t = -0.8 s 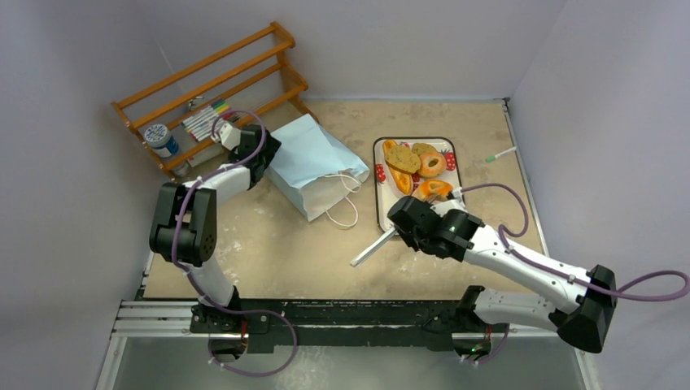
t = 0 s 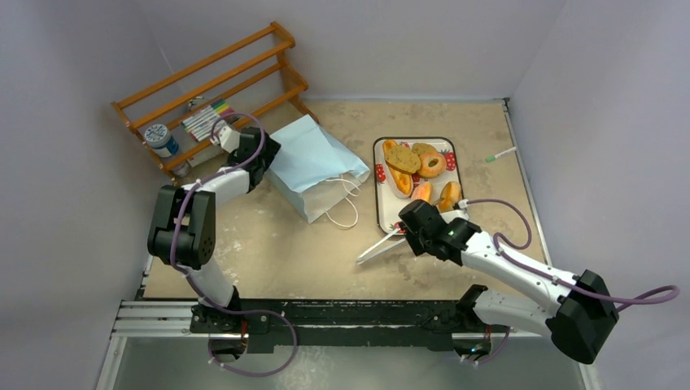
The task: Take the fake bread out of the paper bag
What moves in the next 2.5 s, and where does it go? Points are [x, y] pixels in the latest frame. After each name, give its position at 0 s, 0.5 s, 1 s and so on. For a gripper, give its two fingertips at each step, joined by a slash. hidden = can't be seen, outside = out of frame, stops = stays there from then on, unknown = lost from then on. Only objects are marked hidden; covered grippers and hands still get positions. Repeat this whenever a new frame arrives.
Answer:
light blue paper bag: [315, 167] [310, 168] [305, 168] stops
metal tongs: [396, 238] [366, 223] [344, 213] [344, 219] stops
robot's left gripper: [262, 163]/[274, 145] [258, 168]/[270, 149] [243, 164]/[256, 144] [220, 173]/[235, 152] [201, 177]/[219, 155] [184, 176]/[205, 155]
robot's right gripper: [402, 225]/[409, 238] [382, 208]/[391, 219] [341, 204]/[354, 207] [332, 212]/[354, 212] [322, 200]/[354, 199] [370, 153]/[403, 166]

